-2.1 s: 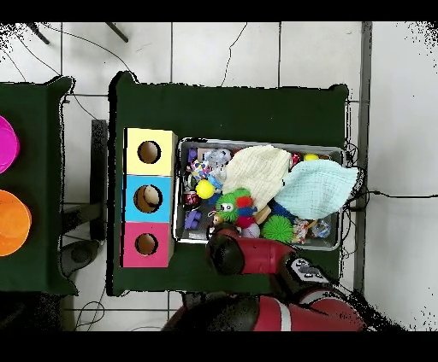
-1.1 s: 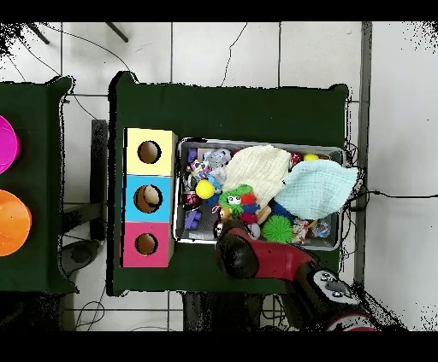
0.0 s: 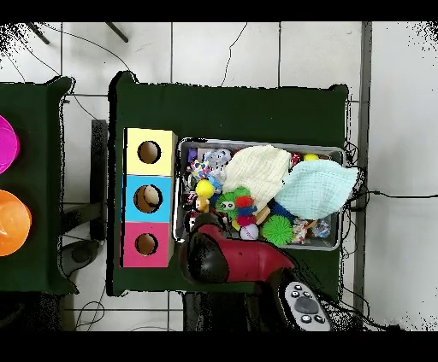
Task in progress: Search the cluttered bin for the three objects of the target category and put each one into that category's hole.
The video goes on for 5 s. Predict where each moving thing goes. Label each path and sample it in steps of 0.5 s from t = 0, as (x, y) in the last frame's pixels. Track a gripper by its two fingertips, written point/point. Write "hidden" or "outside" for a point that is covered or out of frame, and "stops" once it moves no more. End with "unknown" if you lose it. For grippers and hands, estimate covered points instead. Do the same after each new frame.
small tan plush animal: (202, 205) (171, 214) (153, 222) (155, 227) (154, 227) (154, 227) (154, 227) (154, 226) (155, 223) (159, 224) (163, 233)
gripper: (208, 206)/(209, 206) (180, 214)/(180, 214) (160, 222)/(160, 222) (163, 228)/(163, 228) (162, 227)/(163, 227) (162, 227)/(163, 227) (162, 227)/(163, 228) (162, 227)/(162, 227) (161, 224)/(162, 224) (165, 223)/(166, 223) (170, 234)/(170, 235)

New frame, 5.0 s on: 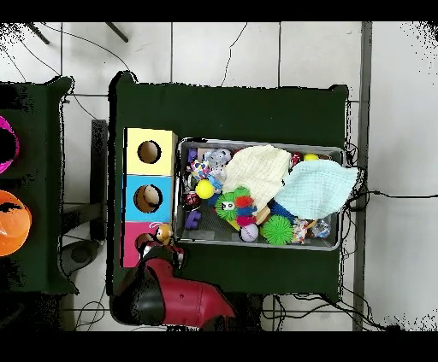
small tan plush animal: (163, 234) (164, 237) (164, 237) (163, 236) (160, 237) (136, 254) (126, 256) (136, 243) (148, 234) stops
gripper: (170, 236)/(170, 236) (169, 239)/(169, 239) (168, 239)/(169, 239) (168, 239)/(168, 239) (166, 239)/(166, 240) (139, 257)/(140, 257) (131, 260)/(132, 260) (142, 245)/(142, 245) (154, 236)/(155, 236) stops

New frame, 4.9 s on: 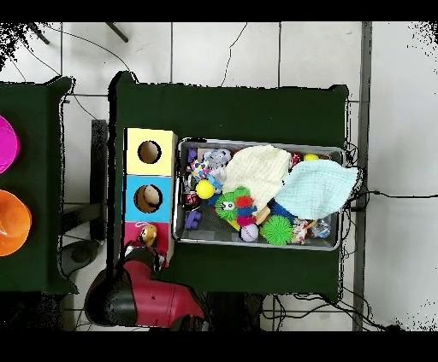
small tan plush animal: (148, 235) (147, 236) (147, 236) (147, 237) (146, 238) (142, 237) (143, 239) (143, 240) (142, 244) stops
gripper: (155, 237)/(155, 237) (154, 237)/(155, 237) (154, 237)/(155, 237) (154, 237)/(155, 237) (154, 237)/(155, 237) (144, 235)/(154, 237) (142, 234)/(155, 237) (142, 234)/(155, 237) (138, 250)/(151, 255) (127, 271)/(141, 276) (132, 258)/(145, 264)

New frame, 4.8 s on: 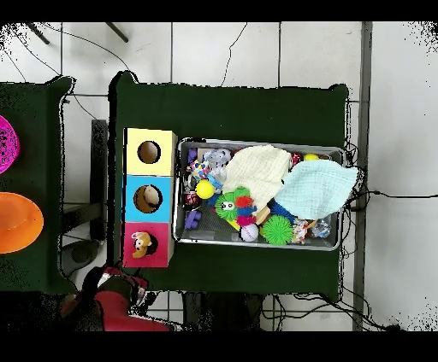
orange bowl: (16, 223) (5, 227) (0, 225) hidden hidden hidden hidden hidden hidden hidden hidden
gripper: (128, 262)/(142, 268) (142, 258)/(142, 258) (148, 255)/(148, 255) (166, 239)/(166, 239) (163, 241)/(163, 241) (147, 246)/(147, 246) (132, 254)/(132, 254) (133, 254)/(133, 254) (139, 252)/(139, 252) (147, 248)/(147, 248) (148, 248)/(148, 248)

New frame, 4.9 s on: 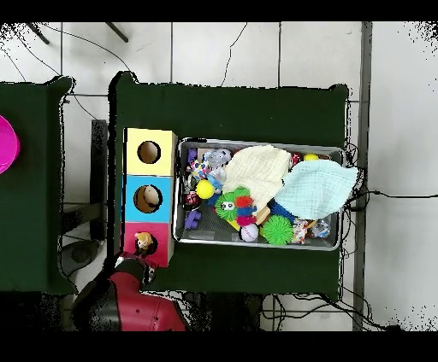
gripper: (148, 248)/(148, 248) (150, 245)/(150, 245) (152, 238)/(152, 238) (153, 239)/(153, 239) (146, 250)/(146, 250) (143, 260)/(143, 260) (151, 253)/(151, 253) (193, 237)/(193, 237) (246, 212)/(255, 218) (263, 192)/(276, 200) (283, 188)/(296, 195)

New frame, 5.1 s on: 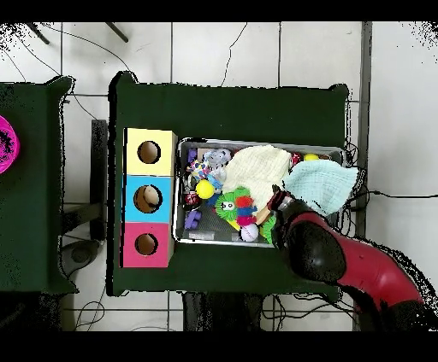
cream cloth: (256, 176) (256, 176) (256, 176) (256, 176) (256, 176) (255, 176) (256, 177) (256, 180) (246, 185) (231, 191) (219, 198)
light blue cloth: (317, 189) (317, 189) (317, 189) (317, 189) (317, 189) (317, 189) (317, 188) (314, 186) (304, 188) stops
gripper: (284, 188)/(296, 195) (283, 186)/(295, 192) (276, 180)/(288, 184) (274, 172)/(286, 176) (274, 166)/(285, 169) (279, 171)/(279, 171) (280, 172)/(280, 172) (281, 183)/(281, 183) (255, 195)/(255, 195) (219, 200)/(219, 200) (197, 210)/(197, 210)

